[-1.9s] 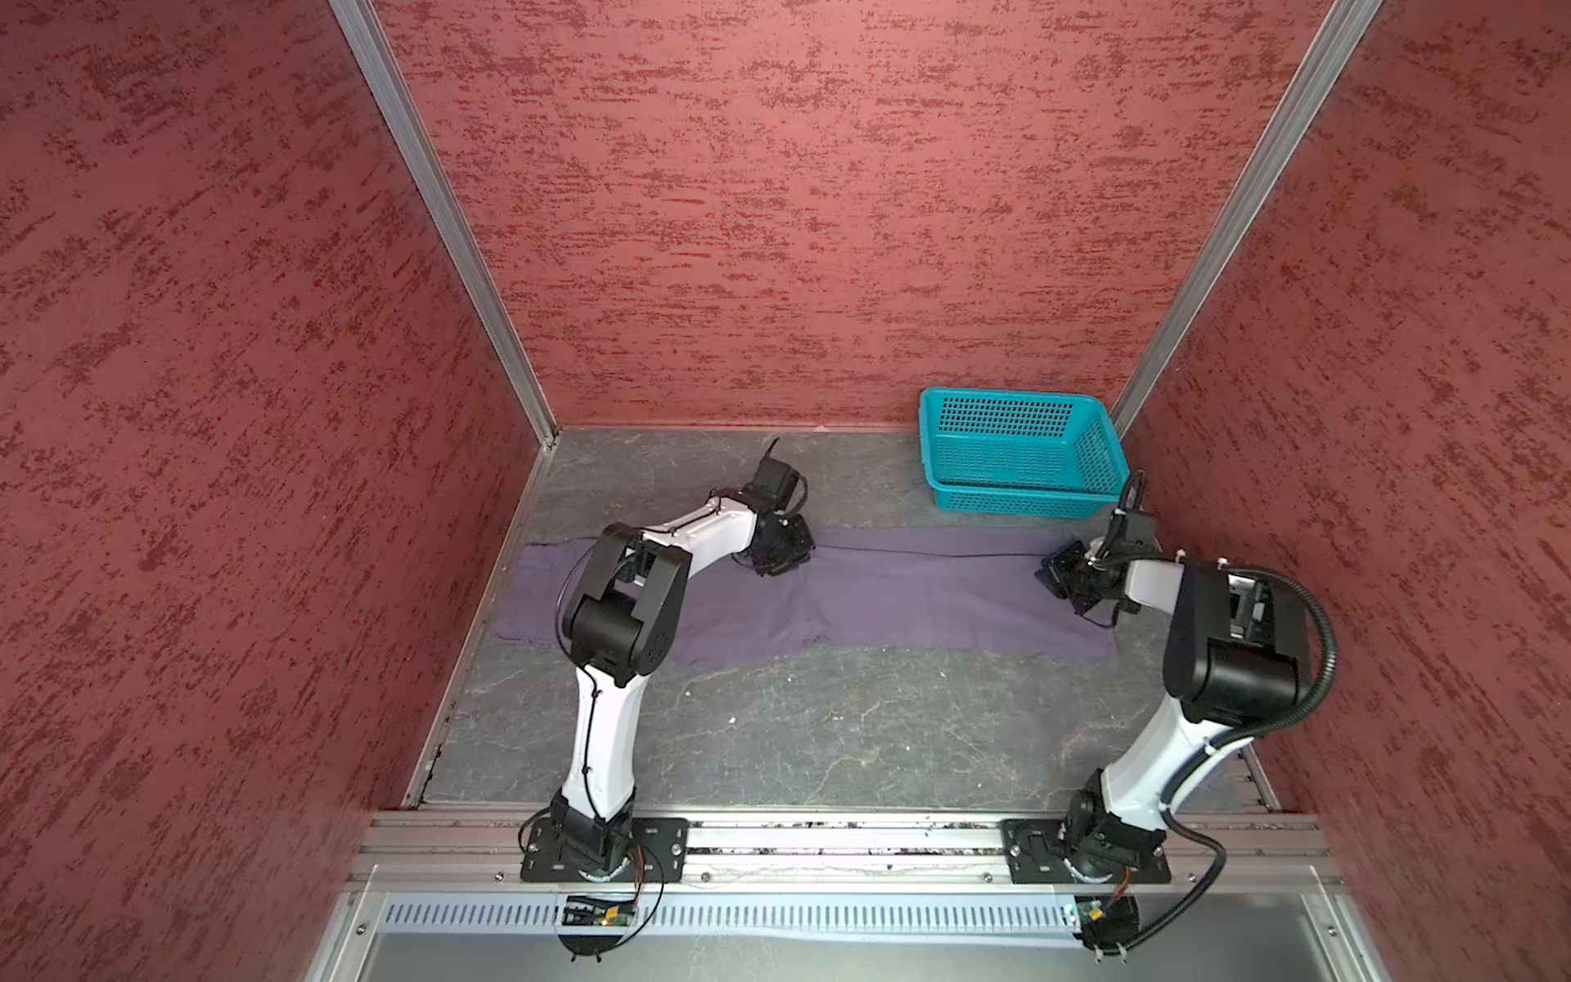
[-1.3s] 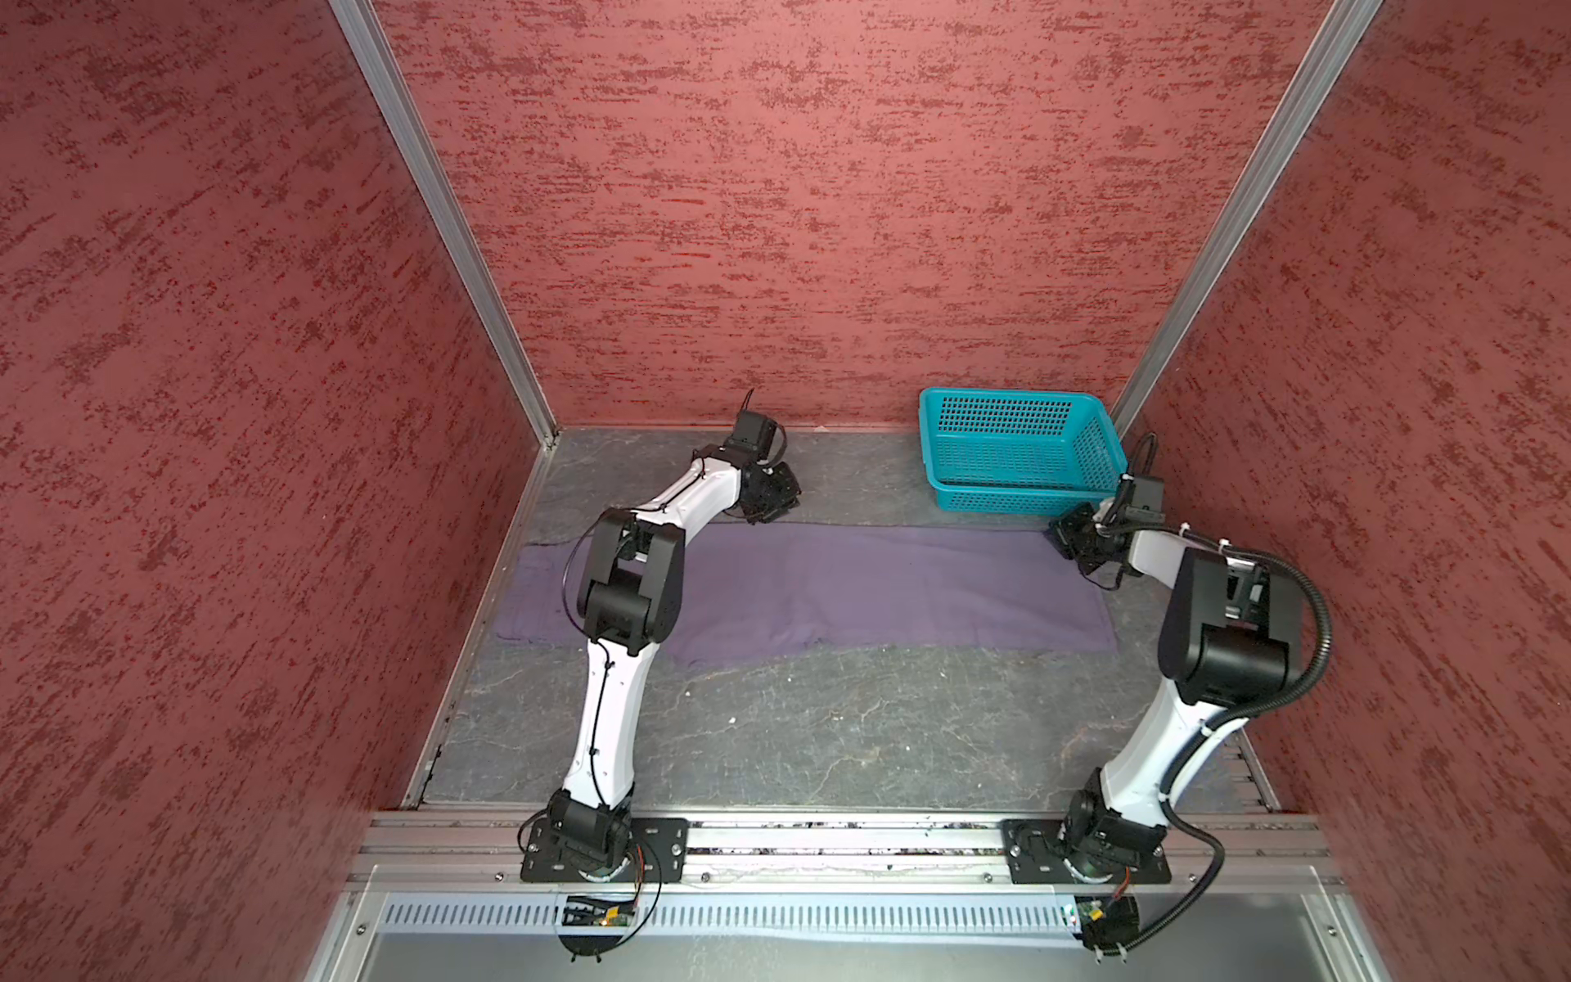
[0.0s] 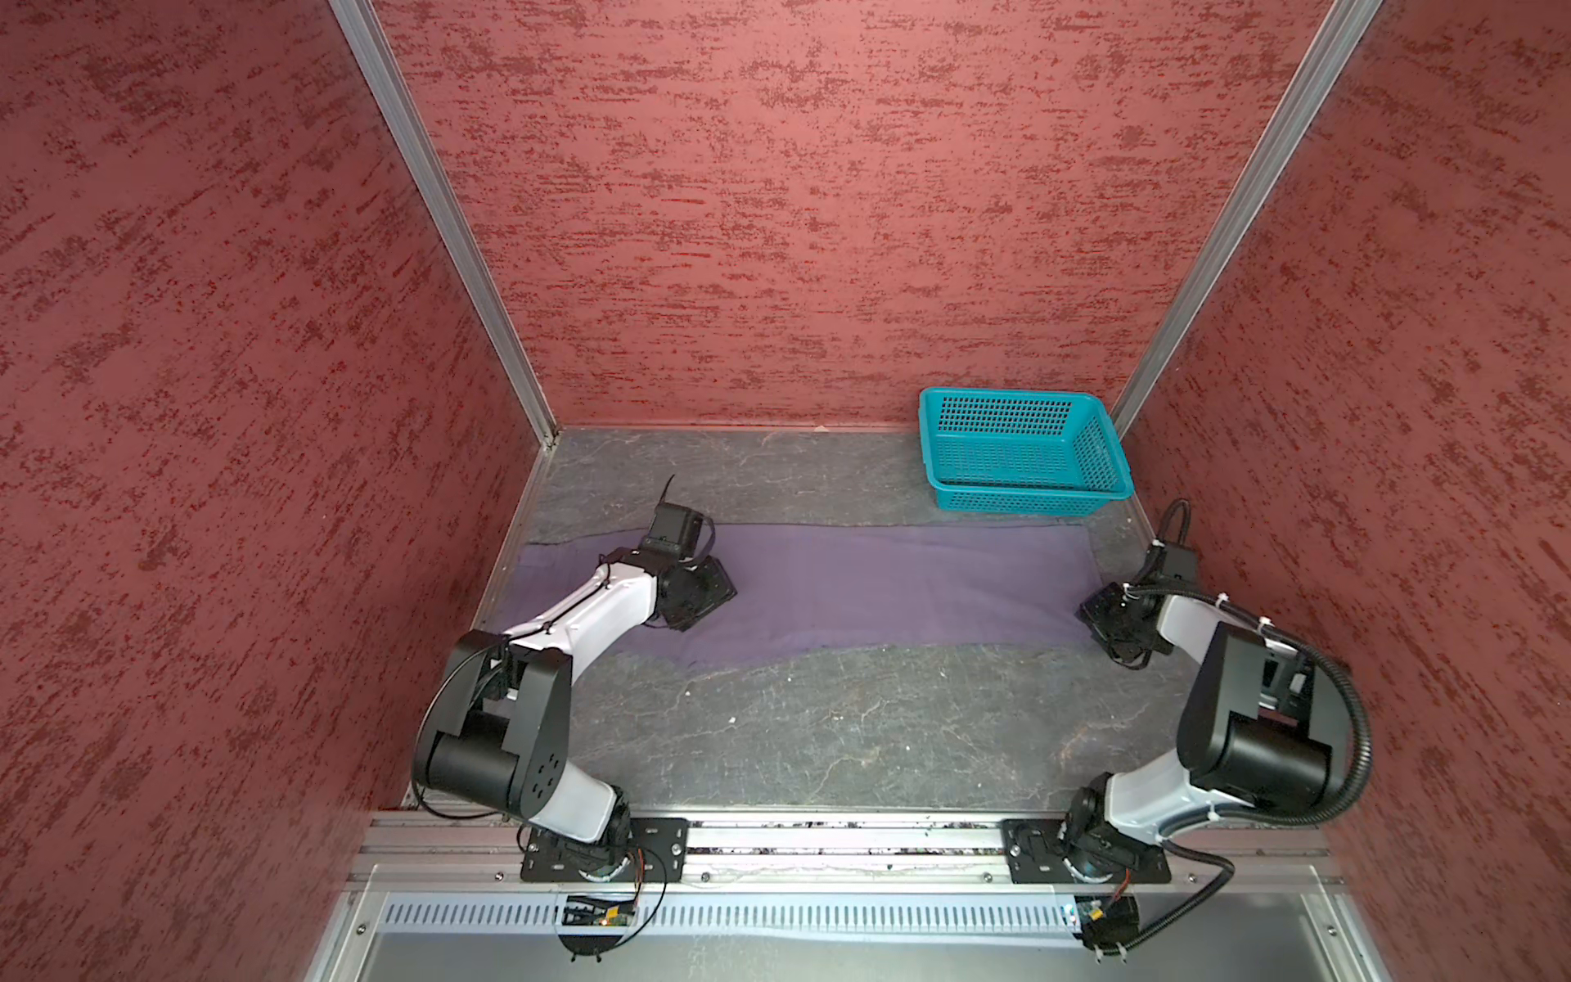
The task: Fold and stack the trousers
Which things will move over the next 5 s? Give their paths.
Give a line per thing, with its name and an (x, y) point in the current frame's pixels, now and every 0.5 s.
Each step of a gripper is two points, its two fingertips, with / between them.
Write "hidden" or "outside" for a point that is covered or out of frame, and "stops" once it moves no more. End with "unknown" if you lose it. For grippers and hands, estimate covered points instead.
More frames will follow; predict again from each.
purple trousers: (808, 592) (808, 592) (808, 592) (808, 592) (808, 592) (806, 592) (798, 592) (782, 592) (764, 592) stops
robot's left gripper: (706, 611)/(734, 591) (825, 537)/(854, 531) (909, 567)/(940, 567) (926, 595)/(957, 595) (925, 608)/(954, 607) (925, 605)/(953, 603) (906, 570)/(932, 564) (815, 563)/(838, 550) (786, 569)/(809, 555) (780, 578)/(811, 560) (867, 544)/(909, 539)
robot's right gripper: (1079, 615)/(1094, 634) (1128, 571)/(1148, 592) (1091, 616)/(1124, 654) (1081, 622)/(1109, 657) (1081, 604)/(1101, 630) (1088, 608)/(1090, 611) (1094, 546)/(1096, 547) (991, 547)/(993, 548) (888, 576)/(891, 576) (857, 608)/(882, 602) (951, 543)/(980, 546)

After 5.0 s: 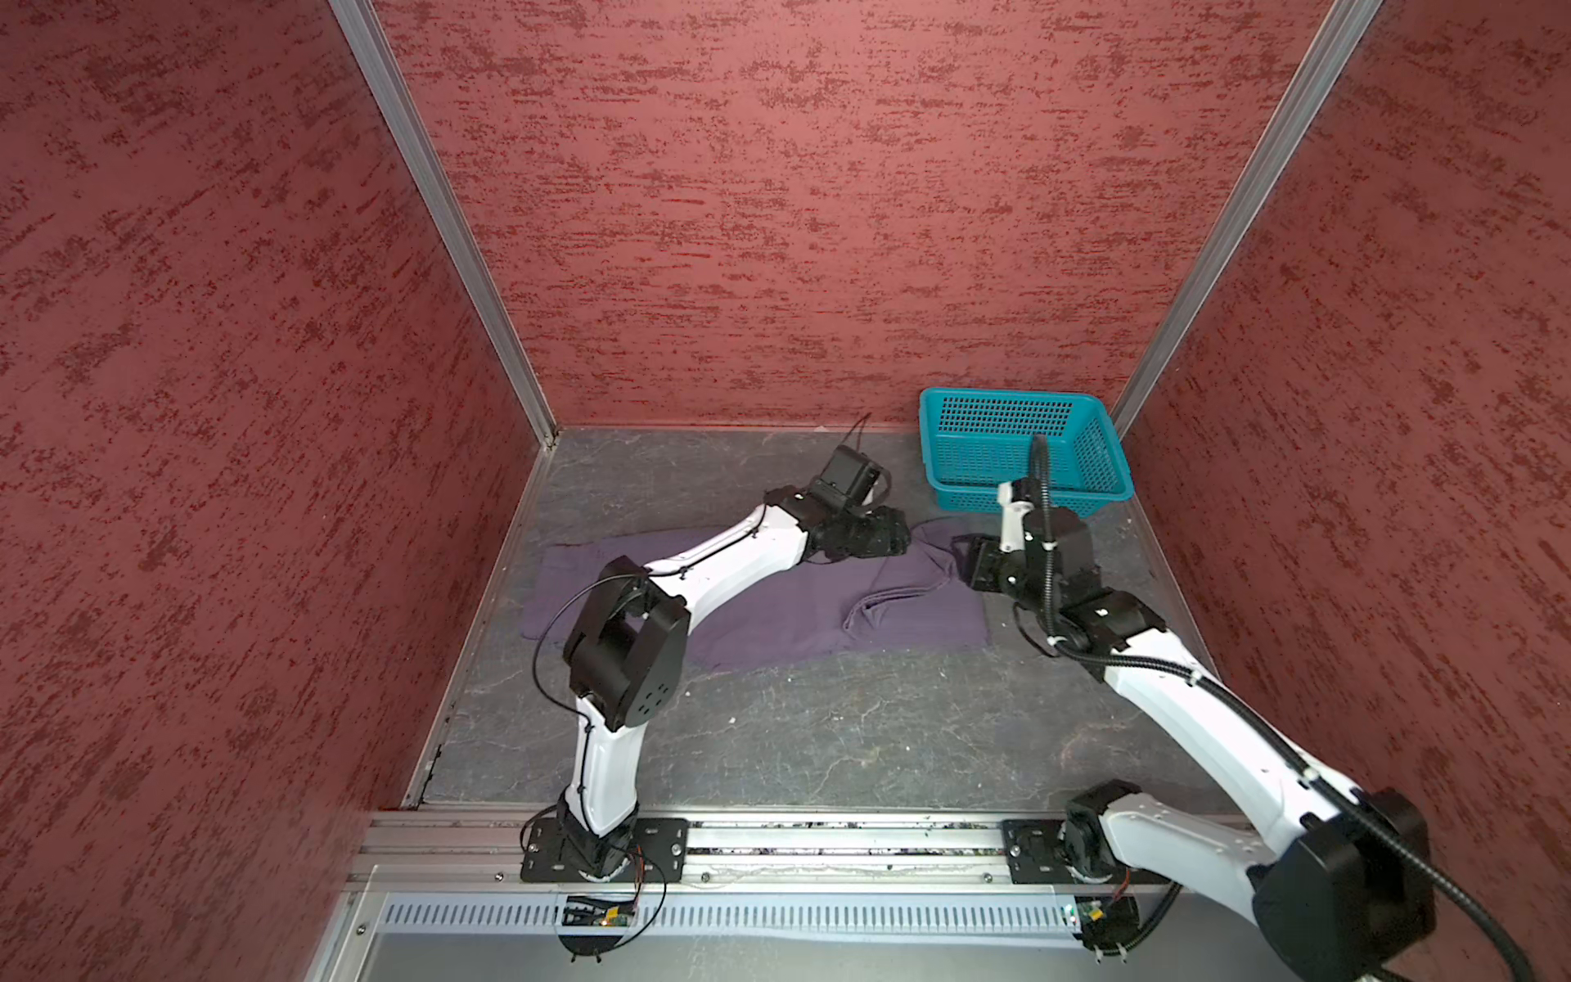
robot's left gripper: (867, 544)/(909, 539) (915, 578)/(959, 606) (889, 577)/(914, 595) (886, 577)/(887, 578) (821, 566)/(821, 565) (806, 564)/(807, 564) (767, 582)/(781, 571) (788, 591)/(807, 583) (804, 589)/(813, 585) (807, 575)/(807, 575) (797, 610)/(820, 600)
robot's right gripper: (951, 543)/(979, 546) (1010, 582)/(1030, 600) (1006, 577)/(1024, 597) (1007, 580)/(1024, 601) stops

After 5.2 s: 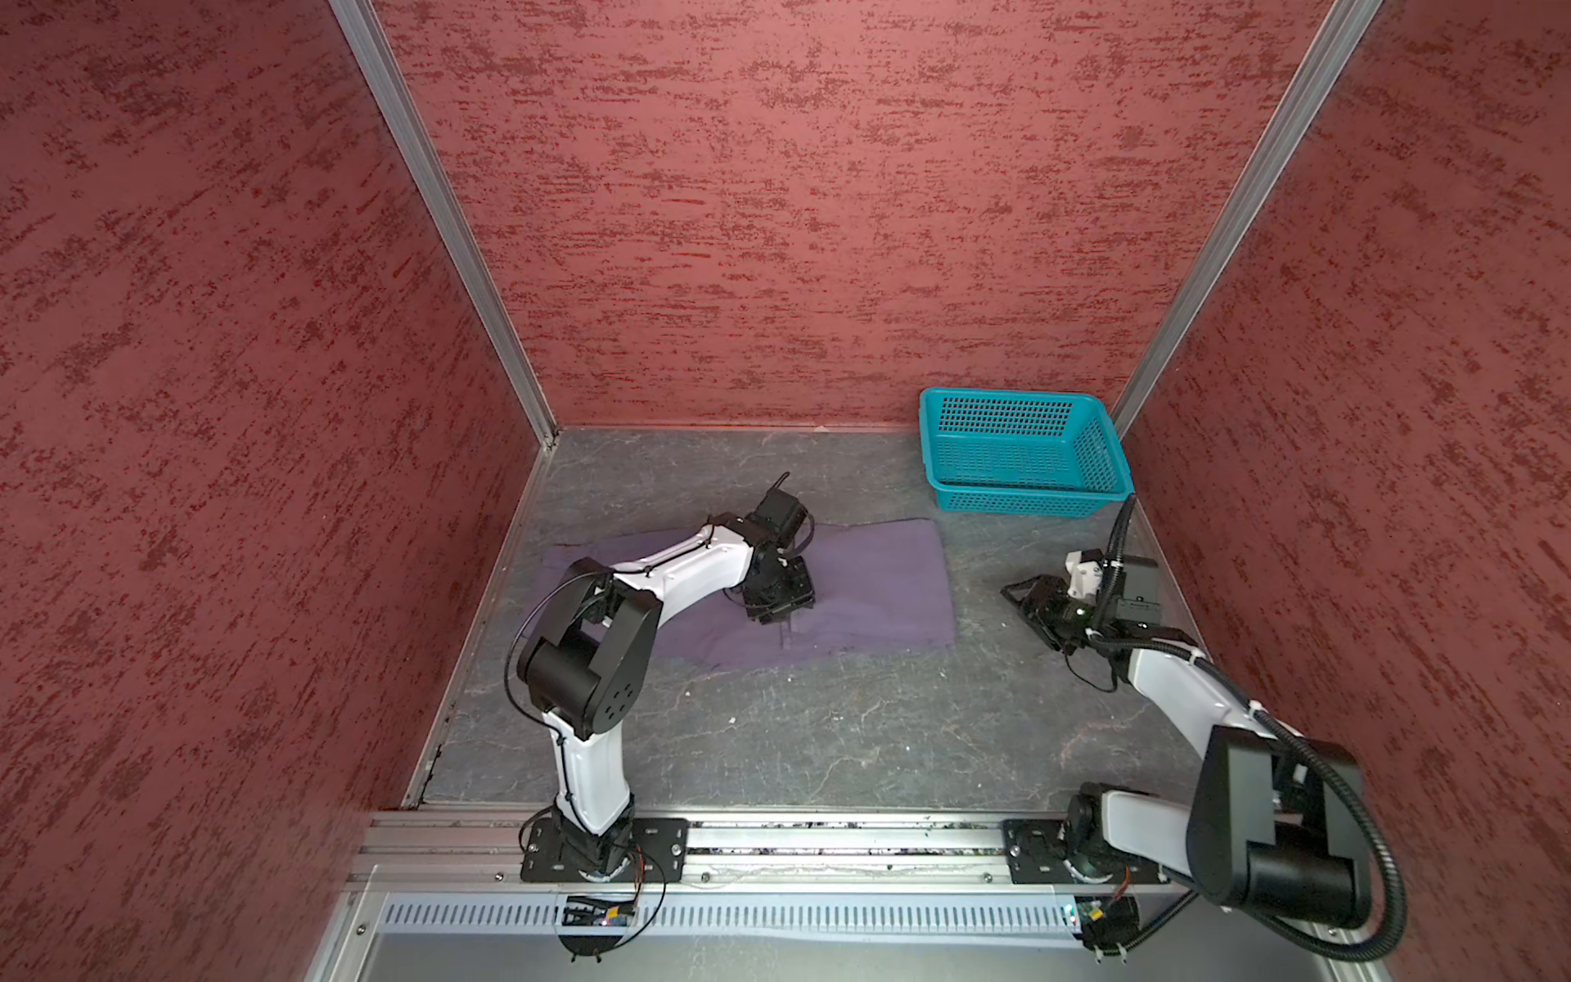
purple trousers: (746, 592) (746, 592) (746, 592) (746, 592) (746, 592) (746, 592) (739, 589) (739, 589) (770, 595) (792, 600) (795, 601)
robot's left gripper: (788, 616)/(811, 606) (796, 633)/(808, 628) (795, 629)/(817, 620) (803, 619)/(803, 619) (801, 602)/(801, 602) (793, 661)/(806, 657) (756, 586)/(772, 578) (716, 615)/(732, 604) (740, 617)/(759, 607) (806, 622)/(836, 611) (825, 609)/(850, 600)
robot's right gripper: (1003, 590)/(1019, 609) (1002, 591)/(1018, 610) (1002, 593)/(1017, 612) (1002, 593)/(1017, 612) (1001, 595)/(1016, 614) (1000, 594)/(1016, 616) (958, 575)/(981, 593) (927, 592)/(943, 603) (960, 595)/(962, 595) (991, 602)/(1004, 608) (995, 598)/(1018, 609)

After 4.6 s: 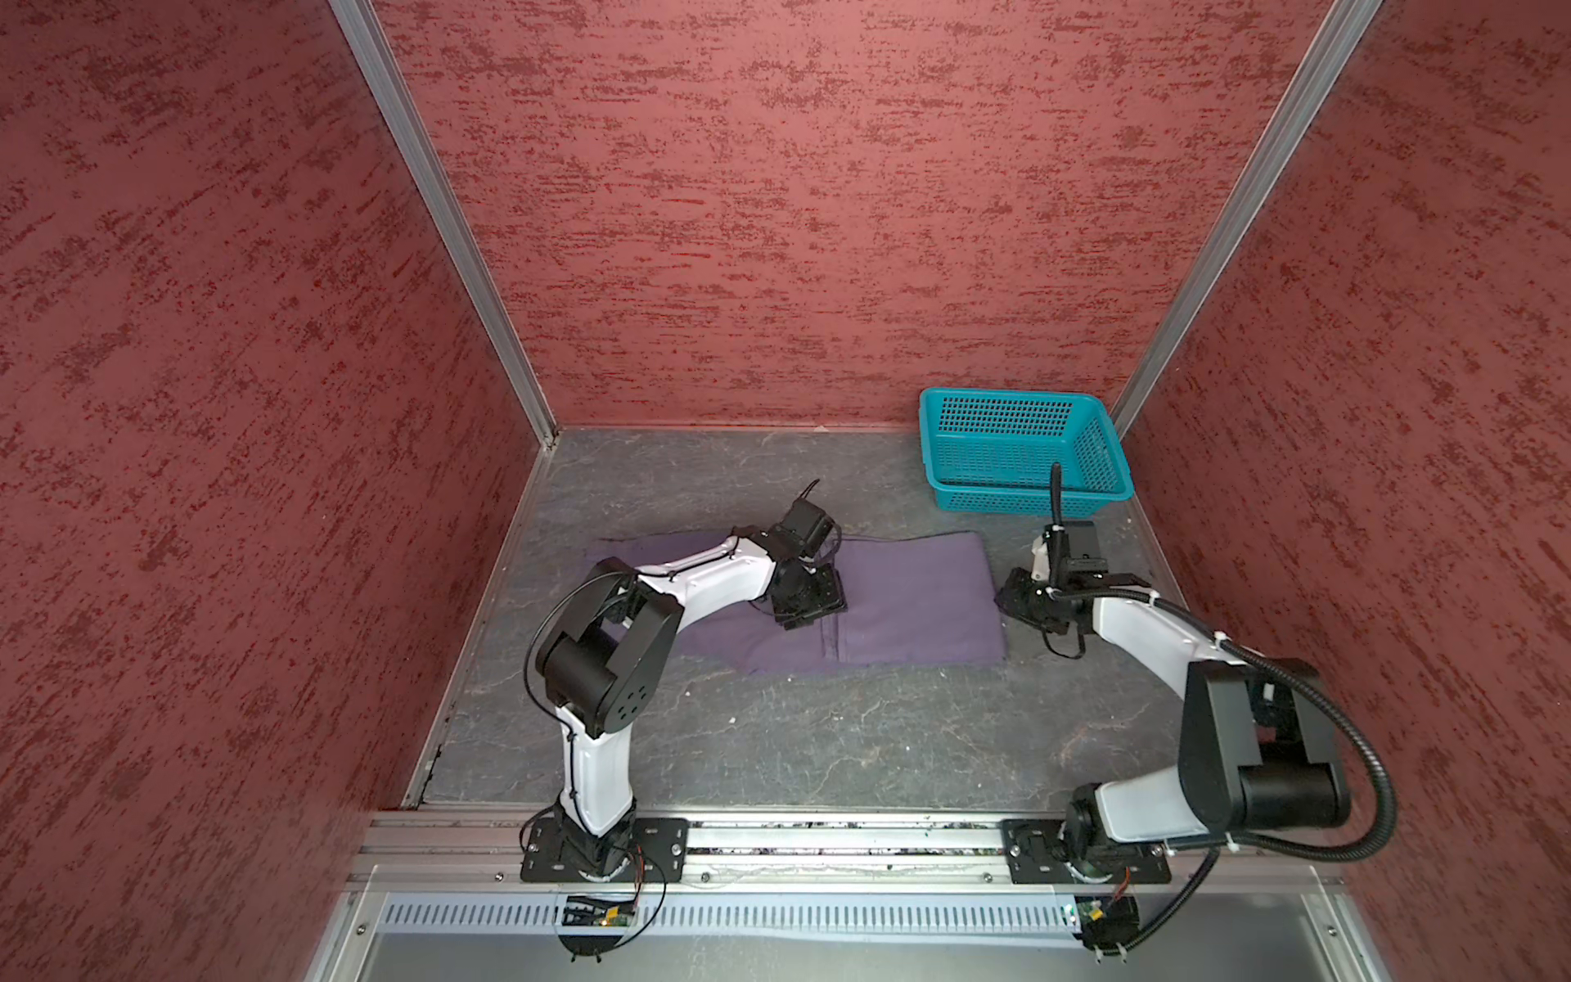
robot's left gripper: (814, 620)/(845, 608) (826, 611)/(849, 601) (825, 612)/(849, 604) (818, 613)/(844, 604) (836, 612)/(850, 606) (841, 609)/(843, 608) (814, 602)/(816, 601) (878, 527)/(880, 526) (959, 513)/(962, 512) (958, 501)/(960, 501) (819, 543)/(821, 542)
robot's right gripper: (994, 599)/(1014, 608) (995, 599)/(1018, 610) (994, 601)/(1018, 613) (994, 601)/(1017, 613) (990, 606)/(1013, 618) (989, 605)/(1012, 617) (992, 585)/(1023, 603) (993, 590)/(1025, 608) (1033, 581)/(1067, 604) (1031, 591)/(1064, 615) (1022, 593)/(1055, 618)

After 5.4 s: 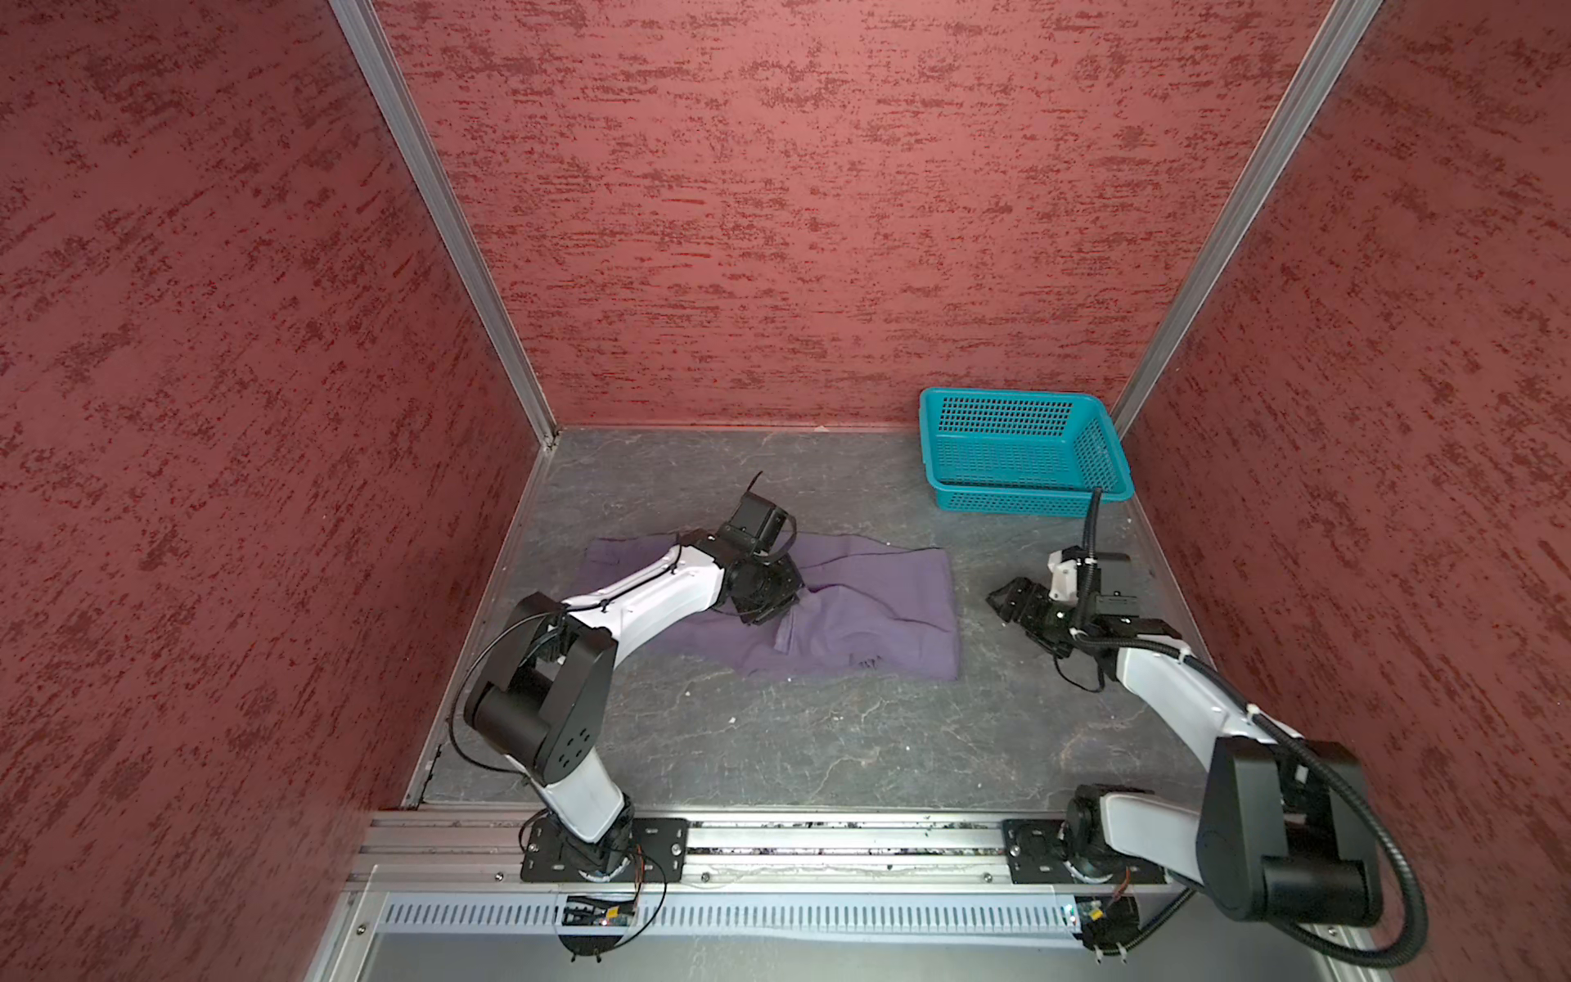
purple trousers: (773, 604) (773, 604) (804, 600) (837, 601) stops
robot's left gripper: (793, 603)/(797, 600) (773, 615)/(782, 608) (776, 622)/(800, 604) (765, 620)/(797, 596) (813, 605)/(837, 587) (834, 565)/(835, 565) (798, 532)/(831, 515) (830, 608)/(858, 598) (829, 635)/(856, 626) (842, 630)/(843, 629) (817, 644)/(846, 635)
robot's right gripper: (987, 599)/(1020, 622) (936, 618)/(955, 627) (992, 585)/(994, 586) (1006, 594)/(1038, 612) (1010, 578)/(1041, 596) (1008, 581)/(1039, 600) (1007, 584)/(1038, 603) (1002, 589)/(1032, 607) stops

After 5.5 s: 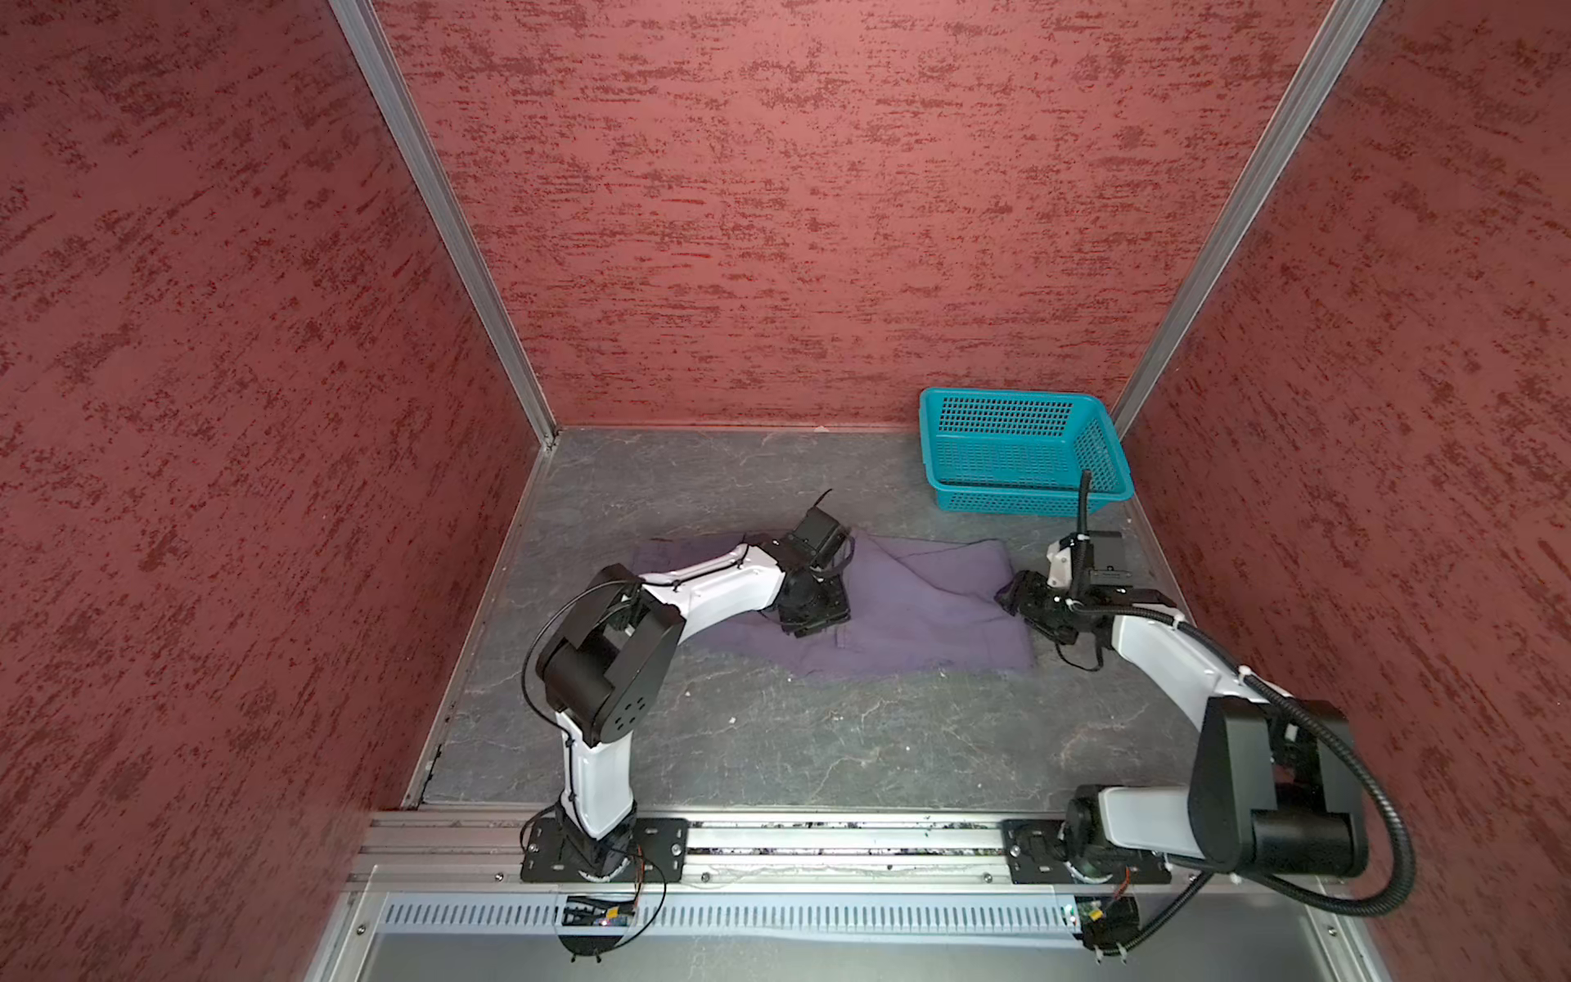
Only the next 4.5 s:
robot's left gripper: (823, 627)/(846, 619) (827, 629)/(847, 622) (841, 620)/(843, 619) (797, 677)/(820, 666) (793, 606)/(823, 592) (733, 611)/(760, 592) (802, 584)/(833, 569) (820, 593)/(846, 581) (834, 591)/(855, 581) (846, 585)/(856, 580)
robot's right gripper: (997, 596)/(1025, 615) (996, 600)/(1024, 618) (996, 600)/(1024, 618) (995, 596)/(1025, 616) (989, 620)/(1019, 641) (1022, 621)/(1023, 622) (1037, 597)/(1064, 616) (1027, 591)/(1054, 611) (1007, 569)/(1036, 588) (1003, 572)/(1007, 574)

